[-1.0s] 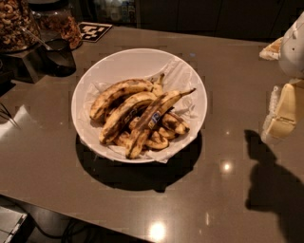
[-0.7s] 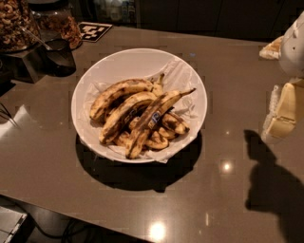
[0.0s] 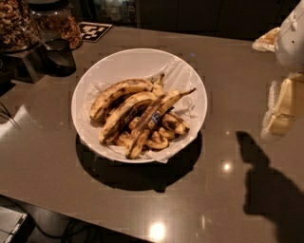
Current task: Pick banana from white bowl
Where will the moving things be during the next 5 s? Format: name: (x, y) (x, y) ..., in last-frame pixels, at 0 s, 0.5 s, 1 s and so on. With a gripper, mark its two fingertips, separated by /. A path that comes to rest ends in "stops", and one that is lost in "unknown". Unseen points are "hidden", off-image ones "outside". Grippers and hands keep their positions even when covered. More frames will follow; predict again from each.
robot gripper: (253, 47)/(264, 137) (248, 43)/(261, 135) (236, 34)/(253, 130) (216, 29)/(242, 126) (209, 28)/(239, 126) (179, 26)/(217, 120) (160, 39)/(202, 123) (153, 58)/(191, 129) (152, 82)/(181, 132) (150, 86)/(177, 128) (146, 90)/(171, 127)

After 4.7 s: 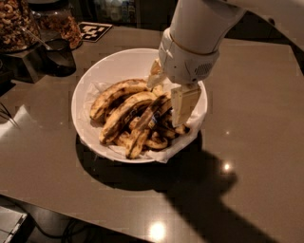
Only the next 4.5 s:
spotted banana with blue sticker: (152, 118) (152, 118) (152, 118) (152, 118) (152, 118) (152, 118) (155, 118) (164, 118) (171, 112) (173, 111)
robot gripper: (149, 86)/(174, 126) (145, 92)/(169, 127) (142, 97)/(163, 128) (139, 103)/(160, 131) (140, 109)/(157, 131) (141, 113)/(155, 131) (146, 113)/(158, 130) (156, 110)/(167, 130) (162, 102)/(174, 124) (165, 98)/(177, 122)

